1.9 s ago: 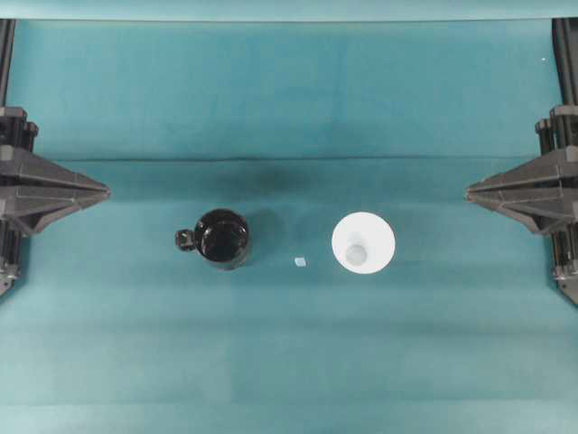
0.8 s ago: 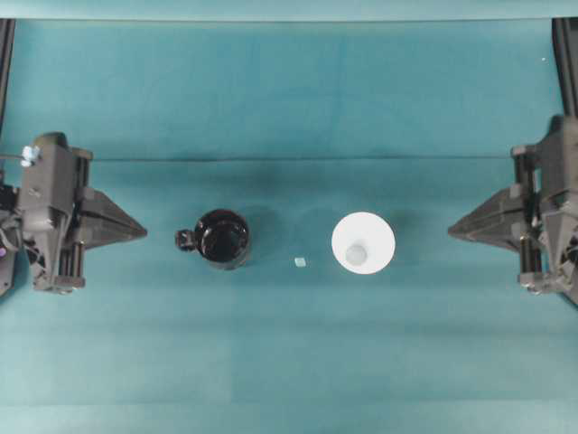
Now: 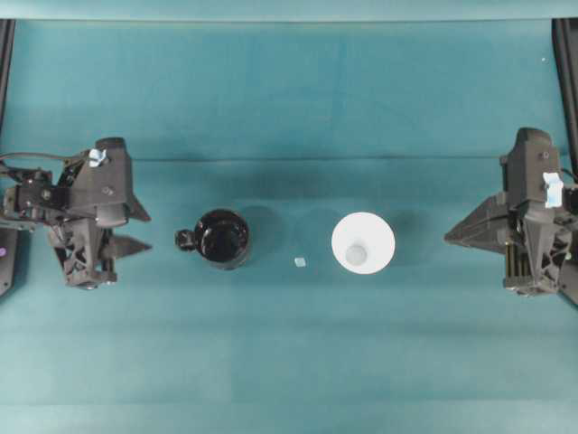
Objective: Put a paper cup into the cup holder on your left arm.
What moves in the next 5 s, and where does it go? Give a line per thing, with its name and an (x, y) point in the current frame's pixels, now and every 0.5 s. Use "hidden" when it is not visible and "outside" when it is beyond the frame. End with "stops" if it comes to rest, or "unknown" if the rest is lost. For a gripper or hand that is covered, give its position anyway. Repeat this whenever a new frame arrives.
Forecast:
black cup holder with handle: (219, 239) (219, 239) (219, 239) (219, 239) (226, 238) (252, 233) (284, 231) (292, 233) (295, 233) (296, 236) (293, 239)
robot's left gripper: (142, 231) (159, 234) (180, 237) (185, 238) (185, 237) (216, 226) (250, 227) (257, 228) (260, 229) (261, 234) (260, 236)

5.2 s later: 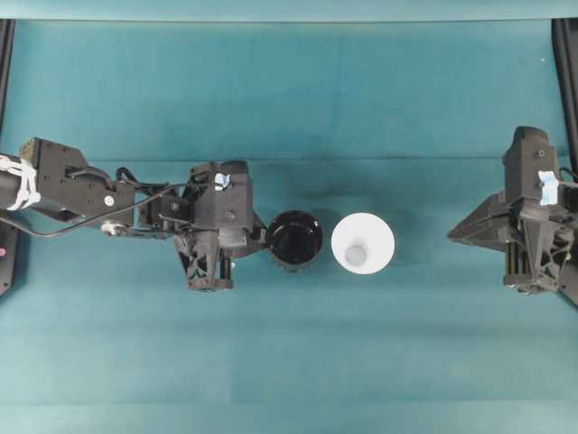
robot's left gripper: (258, 238) (257, 238) (260, 238) (260, 238) (260, 235) (227, 224) (203, 222) stops
robot's right gripper: (468, 234) (468, 234) (467, 234) (467, 234) (464, 232) (447, 217) (397, 201) (372, 207) (374, 210) (371, 213) (378, 220)

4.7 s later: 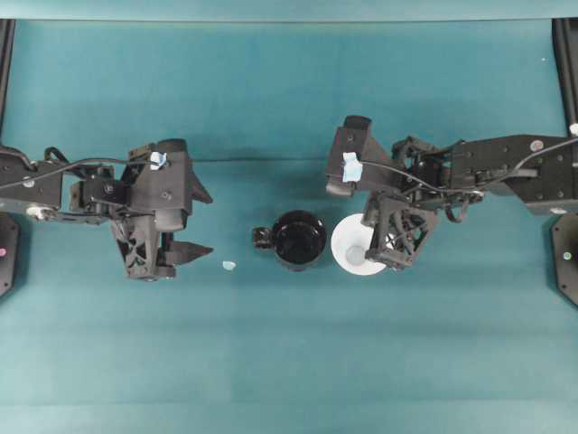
white paper cup: (362, 244) (378, 246) (334, 229) (310, 226) (303, 232) stops
robot's right gripper: (370, 217) (388, 218) (352, 187) (316, 196) (318, 202) (314, 203) (311, 207) (309, 206) (310, 203) (306, 200) (328, 200)

